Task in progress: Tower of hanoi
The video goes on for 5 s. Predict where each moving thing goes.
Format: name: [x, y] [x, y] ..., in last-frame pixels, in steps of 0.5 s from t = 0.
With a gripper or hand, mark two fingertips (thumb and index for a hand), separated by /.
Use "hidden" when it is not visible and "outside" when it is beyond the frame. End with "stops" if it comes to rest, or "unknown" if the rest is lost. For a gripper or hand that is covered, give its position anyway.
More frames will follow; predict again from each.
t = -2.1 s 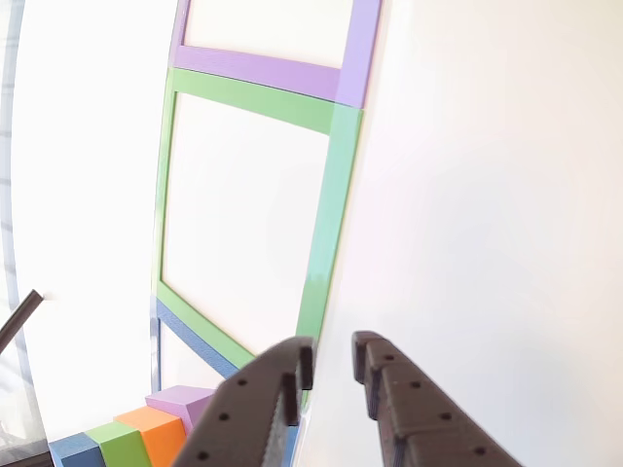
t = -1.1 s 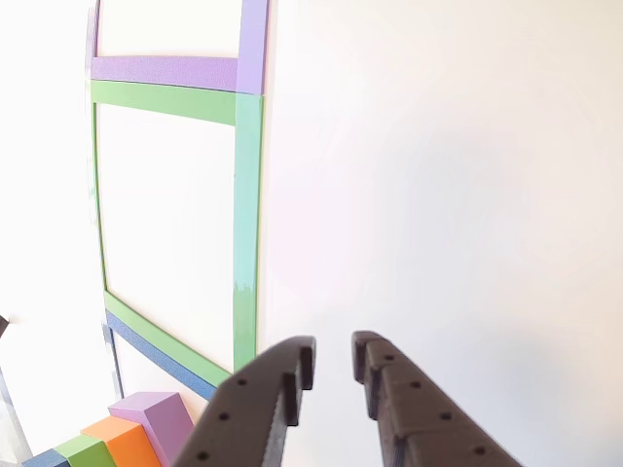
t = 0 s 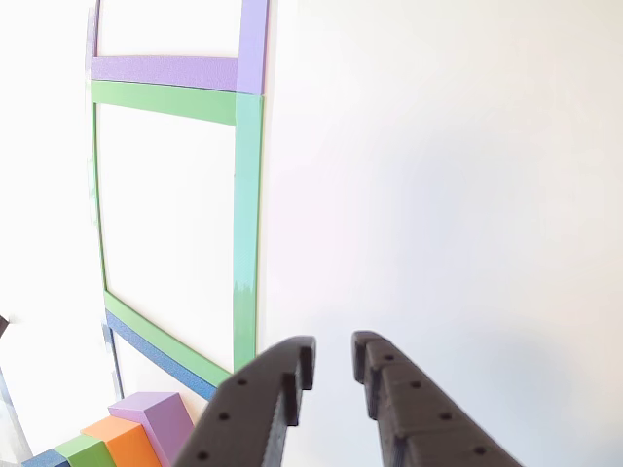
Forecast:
green block: [86, 455] [86, 455] [86, 455] [86, 455] [86, 455] [86, 455] [87, 454] [89, 459] [89, 459] hidden [6, 399]
orange block: [123, 445] [123, 445] [123, 445] [123, 445] [123, 445] [123, 445] [127, 445] [127, 445] [127, 445] [112, 435] [37, 384]
large purple block: [156, 427] [156, 427] [156, 427] [156, 427] [156, 427] [156, 427] [156, 427] [156, 427] [156, 427] [142, 417] [75, 368]
human hand: outside outside outside outside [27, 463]/[1, 434] [146, 461]/[85, 409] [115, 465]/[68, 420] [105, 465]/[61, 436] [97, 459]/[51, 439] [177, 416]/[89, 364] [100, 357]/[21, 301]

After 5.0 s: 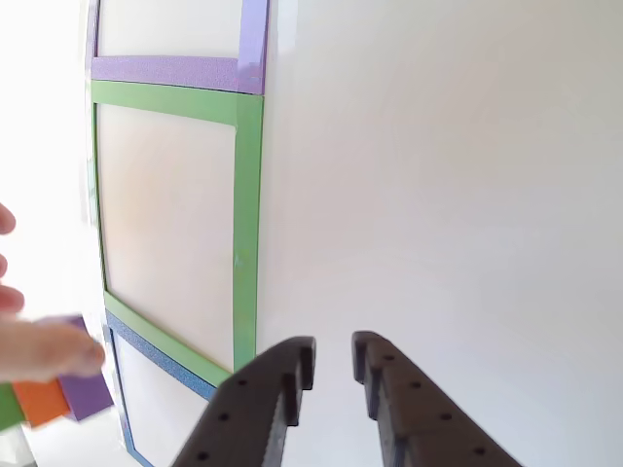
small blue cube: hidden hidden hidden hidden hidden hidden hidden hidden hidden [421, 203] [417, 295]
green block: [6, 399] hidden hidden hidden hidden hidden hidden hidden hidden [429, 230] [411, 311]
orange block: [37, 384] hidden hidden hidden hidden hidden hidden hidden hidden [437, 253] [405, 327]
large purple block: [75, 368] hidden hidden [122, 0] [122, 0] [122, 0] [122, 0] hidden hidden [439, 273] [396, 341]

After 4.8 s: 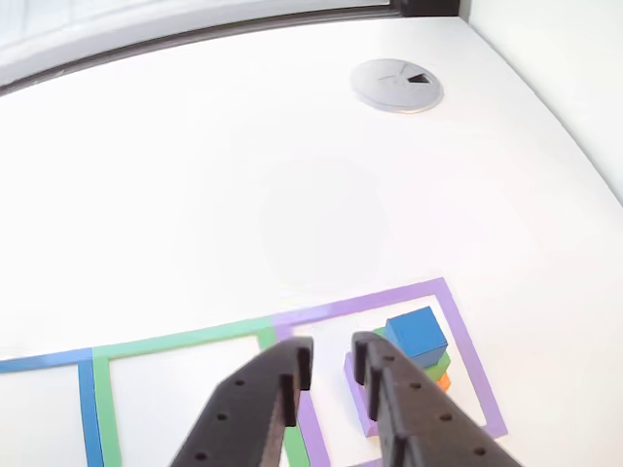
small blue cube: [416, 338] [396, 246] [280, 214] [214, 279] [181, 363] [197, 370] [213, 377] [249, 380] [298, 380] [301, 372] [306, 371]
green block: [411, 357] [390, 259] [282, 232] [222, 300] [200, 390] [212, 401] [225, 413] [255, 418] [297, 420] [305, 416] [314, 420]
orange block: [406, 376] [385, 273] [284, 248] [229, 324] [211, 423] [222, 434] [232, 444] [259, 450] [297, 452] [303, 447] [312, 451]
large purple block: [393, 390] [379, 287] [284, 266] [234, 346] [220, 452] [228, 458] [235, 463] [259, 465] [292, 465] [302, 465] [310, 465]
black robot gripper: [306, 339]/[361, 335] [282, 338]/[361, 335] [170, 337]/[361, 335] [152, 339]/[361, 335] [136, 340]/[361, 335] [114, 343]/[361, 335] [92, 346]/[361, 335] [92, 346]/[361, 335] [105, 343]/[361, 335] [209, 336]/[361, 335] [243, 335]/[363, 335]

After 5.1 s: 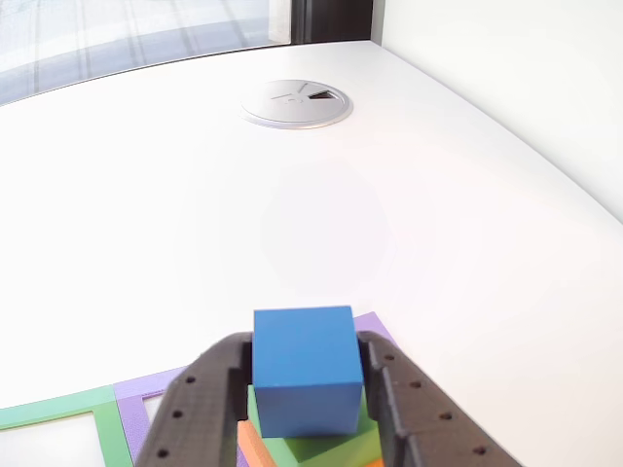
small blue cube: [307, 372] [307, 372] [307, 372] [307, 372] [307, 372] [307, 372] [307, 372] [304, 374] [271, 358] [218, 330] [182, 274]
green block: [315, 421] [350, 448] [378, 334] [429, 322] [522, 311] [613, 358] [619, 275] hidden hidden hidden [367, 193]
orange block: [313, 452] [337, 464] [370, 347] [421, 334] [506, 326] [590, 386] [609, 329] [617, 289] [560, 266] [461, 255] [362, 211]
large purple block: [311, 465] [326, 465] hidden [434, 339] [492, 338] [567, 408] [591, 368] [603, 348] [550, 320] [452, 285] [358, 227]
black robot gripper: [246, 336]/[364, 335] [246, 336]/[364, 335] [246, 336]/[364, 335] [246, 336]/[364, 335] [246, 336]/[364, 335] [246, 336]/[364, 335] [246, 336]/[364, 335] [211, 335]/[362, 335] [226, 336]/[361, 335] [276, 338]/[361, 335] [306, 339]/[361, 335]

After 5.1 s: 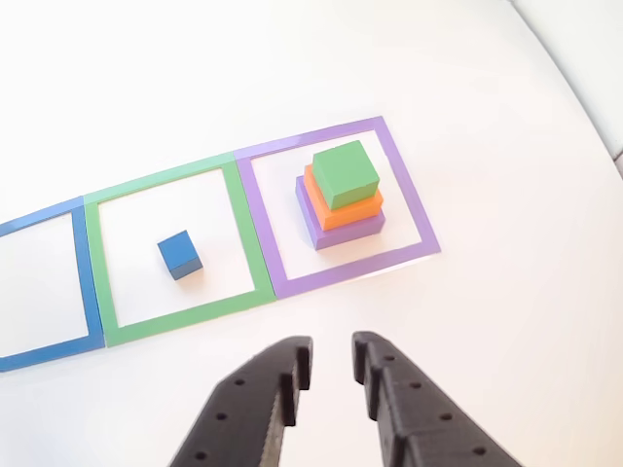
small blue cube: [179, 255] [109, 276] [36, 369] hidden hidden hidden hidden hidden hidden hidden hidden
green block: [346, 174] [264, 161] [214, 248] [203, 361] [208, 355] [219, 366] [245, 390] [276, 388] [280, 366] [283, 361] [288, 359]
orange block: [343, 193] [267, 185] [223, 276] [214, 395] [220, 395] [229, 409] [253, 432] [283, 431] [292, 413] [298, 410] [319, 426]
large purple block: [340, 208] [269, 203] [229, 298] [222, 422] [227, 428] [235, 442] [254, 458] [281, 457] [290, 446] [296, 443] [315, 449]
black robot gripper: [306, 339]/[361, 335] [231, 340]/[361, 335] [39, 358]/[361, 335] [2, 371]/[361, 335] [2, 371]/[361, 335] [2, 371]/[361, 335] [2, 371]/[361, 335] [15, 367]/[361, 335] [88, 348]/[361, 335] [185, 336]/[362, 335] [207, 335]/[363, 335]

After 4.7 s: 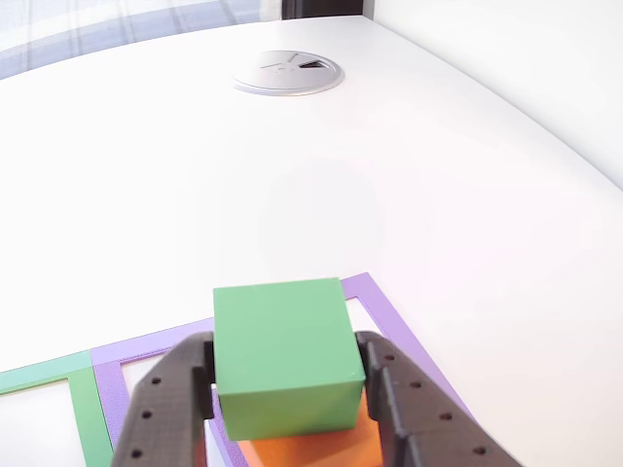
small blue cube: hidden hidden hidden hidden [420, 317] [487, 398] hidden hidden [621, 460] [621, 462] [472, 353]
green block: [288, 359] [288, 359] [288, 359] [288, 359] [288, 359] [288, 359] [288, 359] [288, 359] [288, 359] [278, 377] [195, 308]
orange block: [310, 412] [326, 436] [388, 311] [469, 303] [556, 337] hidden hidden hidden hidden hidden hidden
large purple block: [307, 444] [321, 452] [381, 320] [459, 312] [541, 345] hidden hidden hidden hidden hidden hidden
black robot gripper: [207, 335]/[363, 335] [207, 335]/[363, 335] [207, 335]/[363, 335] [207, 335]/[363, 335] [207, 335]/[363, 335] [207, 335]/[363, 335] [207, 335]/[363, 335] [207, 335]/[363, 335] [207, 335]/[363, 335] [113, 341]/[361, 335] [205, 339]/[361, 335]

